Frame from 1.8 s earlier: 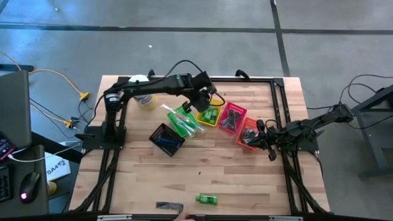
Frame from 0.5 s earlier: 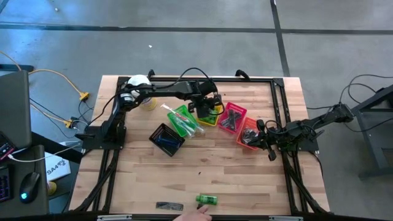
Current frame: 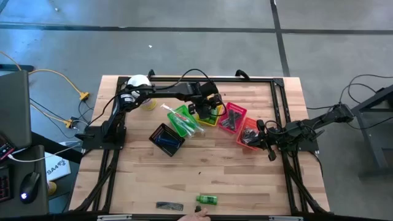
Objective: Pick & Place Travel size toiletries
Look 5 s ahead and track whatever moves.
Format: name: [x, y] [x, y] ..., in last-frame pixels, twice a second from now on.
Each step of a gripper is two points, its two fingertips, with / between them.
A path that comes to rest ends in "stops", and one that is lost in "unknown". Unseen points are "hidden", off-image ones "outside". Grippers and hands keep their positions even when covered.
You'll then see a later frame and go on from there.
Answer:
black comb in clear wrapper: [170, 206] [170, 206] [170, 206] [170, 206] [170, 206] [170, 206] [170, 206] [177, 200] [190, 189] stops
robot's left gripper: [215, 109]/[209, 111] [215, 107]/[207, 111] [178, 124]/[178, 125] [167, 164]/[167, 164] [160, 191]/[160, 191] [161, 213]/[161, 213] [160, 213]/[160, 213] [165, 202]/[165, 202] [181, 182]/[181, 182] [184, 183]/[184, 183] [185, 191]/[185, 191]

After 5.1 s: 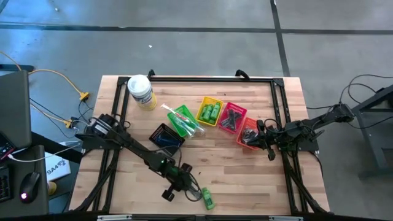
black comb in clear wrapper: [192, 188] [194, 186] [200, 172] [203, 163] stops
robot's left gripper: [185, 191]/[185, 191] [192, 184]/[192, 184] [198, 169]/[198, 169] [203, 159]/[203, 159] [203, 161]/[203, 161] [198, 154]/[196, 160] [175, 132]/[175, 133] [165, 133]/[165, 134] stops
robot's right gripper: [246, 144]/[246, 144] [246, 144]/[246, 144] [246, 144]/[246, 144] [246, 144]/[246, 144] [246, 145]/[245, 144] [245, 142]/[245, 142] [243, 143]/[243, 143] [228, 147]/[228, 147] [205, 163]/[205, 163] [204, 165]/[205, 162] [206, 169]/[208, 161]

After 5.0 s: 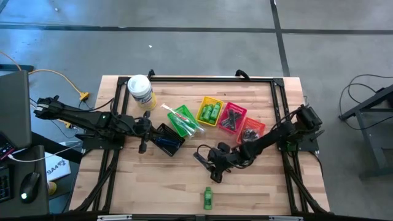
black comb in clear wrapper: [203, 162] [203, 162] [203, 162] [203, 162] [206, 162] [210, 162] [218, 168] stops
robot's right gripper: [206, 169]/[208, 161] [204, 169]/[205, 161] [203, 168]/[205, 160] [202, 166]/[205, 159] [210, 165]/[213, 158] [216, 166]/[218, 159] [223, 173]/[223, 165] [223, 176]/[223, 168] [223, 176]/[224, 168] [223, 175]/[223, 167] [225, 175]/[227, 168]

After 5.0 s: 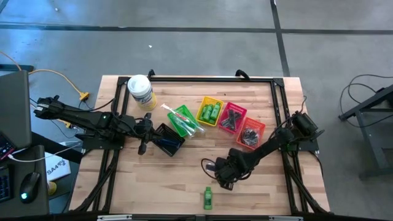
black comb in clear wrapper: [219, 170] [219, 170] [219, 170] [218, 170] [216, 168] [216, 168] [215, 168] [223, 164] [228, 148] [233, 126] [232, 118]
robot's right gripper: [225, 175]/[227, 168] [226, 176]/[228, 168] [227, 175]/[228, 167] [225, 170]/[226, 168] [224, 168]/[224, 168] [224, 167]/[224, 167] [221, 166]/[221, 166] [222, 159]/[222, 158] [224, 144]/[224, 144] [231, 118]/[231, 118] [234, 106]/[234, 106]

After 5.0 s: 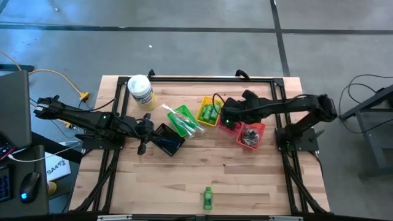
robot's right gripper: [234, 106]/[234, 106] [230, 112]/[230, 112] [229, 117]/[229, 117] [232, 125]/[235, 120] [233, 127]/[237, 119] [236, 126]/[239, 120] [232, 119]/[234, 116] [230, 121]/[233, 118] [227, 122]/[232, 118] [225, 119]/[232, 113] [226, 120]/[226, 120]

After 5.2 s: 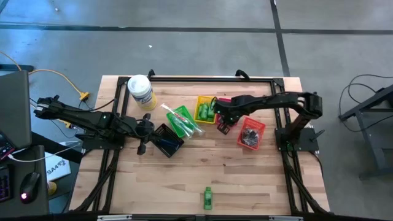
robot's right gripper: [227, 122]/[227, 122] [226, 120]/[226, 120] [227, 119]/[228, 118] [227, 120]/[232, 114] [230, 118]/[231, 116] [230, 114]/[230, 114] [225, 120]/[229, 116] [231, 119]/[234, 112] [235, 128]/[236, 122] [229, 128]/[230, 122] [230, 125]/[231, 120]

